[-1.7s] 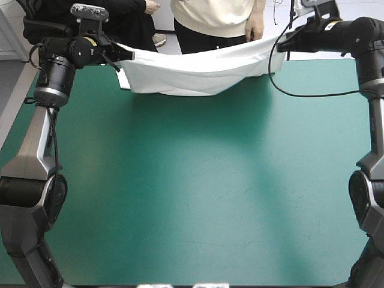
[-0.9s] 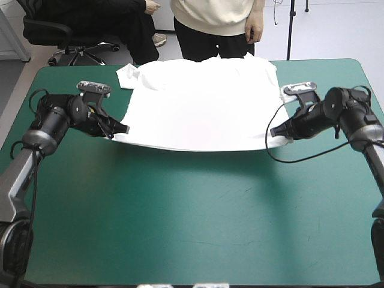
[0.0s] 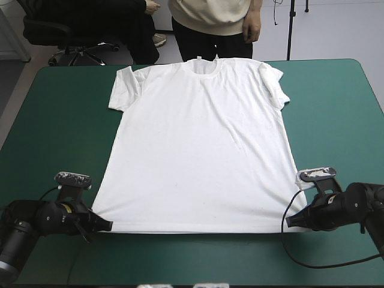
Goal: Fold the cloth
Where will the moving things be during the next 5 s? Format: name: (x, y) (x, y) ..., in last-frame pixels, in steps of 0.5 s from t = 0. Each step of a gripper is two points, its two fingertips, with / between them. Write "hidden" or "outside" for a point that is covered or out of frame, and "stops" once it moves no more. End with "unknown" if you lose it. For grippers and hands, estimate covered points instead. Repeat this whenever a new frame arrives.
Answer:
white T-shirt: (201, 150) (201, 154) (202, 155) (202, 155) (202, 155) (202, 155) (202, 155) (202, 155) (202, 155) (196, 140) (193, 96)
left gripper: (98, 224)/(100, 221) (94, 232)/(100, 219) (96, 189)/(103, 170) (119, 143)/(119, 129) (127, 134)/(122, 123) (127, 133)/(124, 128) (126, 133)/(125, 131) (126, 133)/(125, 131) (126, 133)/(125, 131) (116, 100)/(116, 98) (76, 42)/(77, 39)
right gripper: (306, 224)/(304, 221) (307, 232)/(300, 214) (300, 197)/(293, 180) (297, 175)/(289, 157) (296, 171)/(289, 152) (295, 159)/(287, 140) (284, 137)/(278, 122) (275, 128)/(272, 119) (272, 130)/(271, 128) (278, 103)/(277, 101) (301, 54)/(299, 51)

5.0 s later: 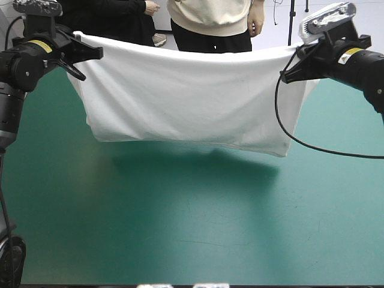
white T-shirt: (193, 96) (196, 61) (198, 44) (199, 92) (200, 113) (200, 140) (200, 162) stops
left gripper: (76, 42)/(77, 39) (89, 22)/(91, 20) (104, 20)/(106, 18) (121, 103)/(122, 101) (121, 142)/(123, 140) (114, 174)/(116, 172) (105, 200)/(109, 193) (95, 193)/(102, 178) (97, 185)/(99, 168) (102, 179)/(104, 167) (102, 170)/(103, 165)
right gripper: (301, 54)/(299, 51) (294, 30)/(292, 27) (283, 26)/(282, 24) (275, 100)/(273, 98) (278, 145)/(276, 142) (285, 180)/(283, 177) (292, 206)/(287, 199) (296, 196)/(287, 177) (293, 187)/(285, 169) stops

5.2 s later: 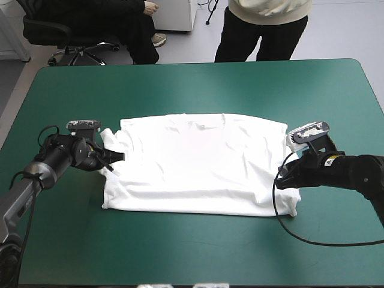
left gripper: (102, 167)/(103, 164) (119, 168)/(120, 166) (148, 174)/(150, 172) (144, 166)/(152, 149) (130, 162)/(143, 146) (124, 160)/(136, 145) (121, 162)/(133, 147) (111, 187)/(120, 169) (112, 206)/(119, 189) (116, 209)/(122, 198) (119, 208)/(121, 205)
right gripper: (291, 187)/(282, 169) (291, 187)/(282, 169) (290, 188)/(281, 170) (300, 180)/(292, 159) (301, 171)/(296, 152) (299, 155)/(297, 148) (269, 161)/(267, 158) (261, 165)/(254, 152) (267, 173)/(257, 157) (277, 187)/(267, 169) (291, 203)/(280, 183)

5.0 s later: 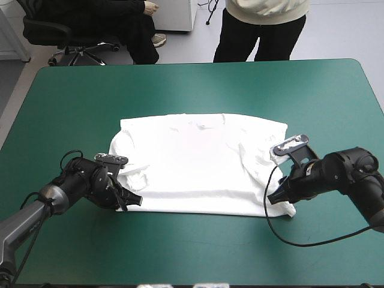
white T-shirt: (199, 165) (199, 165) (199, 165) (199, 168) (198, 169) (196, 160) (195, 152) (194, 148) stops
left gripper: (119, 208)/(121, 205) (119, 208)/(121, 205) (119, 207)/(121, 204) (110, 200)/(111, 197) (103, 189)/(106, 185) (109, 165)/(114, 157) (115, 140)/(123, 130) (113, 111)/(130, 93) (167, 140)/(179, 128) (186, 152)/(189, 151) (186, 152)/(189, 151)
right gripper: (290, 201)/(280, 181) (292, 222)/(283, 204) (286, 215)/(285, 212) (290, 209)/(288, 206) (293, 199)/(290, 196) (289, 175)/(285, 167) (285, 150)/(280, 138) (296, 131)/(291, 113) (311, 128)/(305, 109) (299, 135)/(288, 125) (284, 150)/(274, 142)

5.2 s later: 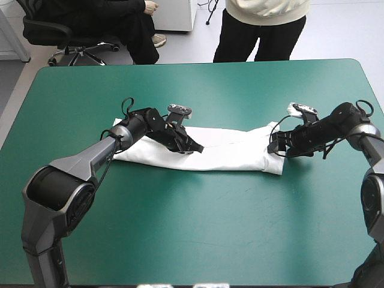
white T-shirt: (194, 148) (194, 148) (189, 144) (172, 141) (156, 142) (148, 145) (148, 145) (148, 145) (151, 145) (181, 144) (294, 165)
left gripper: (186, 152)/(189, 151) (186, 152)/(189, 151) (181, 144)/(184, 142) (133, 123)/(137, 120) (96, 112)/(99, 108) (88, 110)/(91, 106) (88, 110)/(91, 106) (89, 110)/(92, 106) (96, 110)/(100, 106) stops
right gripper: (279, 155)/(269, 148) (272, 155)/(270, 152) (261, 138)/(260, 135) (212, 123)/(211, 120) (160, 128)/(158, 124) (132, 139)/(128, 133) (166, 120)/(152, 116) (209, 143)/(196, 137) (198, 147)/(189, 143) (219, 142)/(218, 139) (330, 168)/(329, 165)

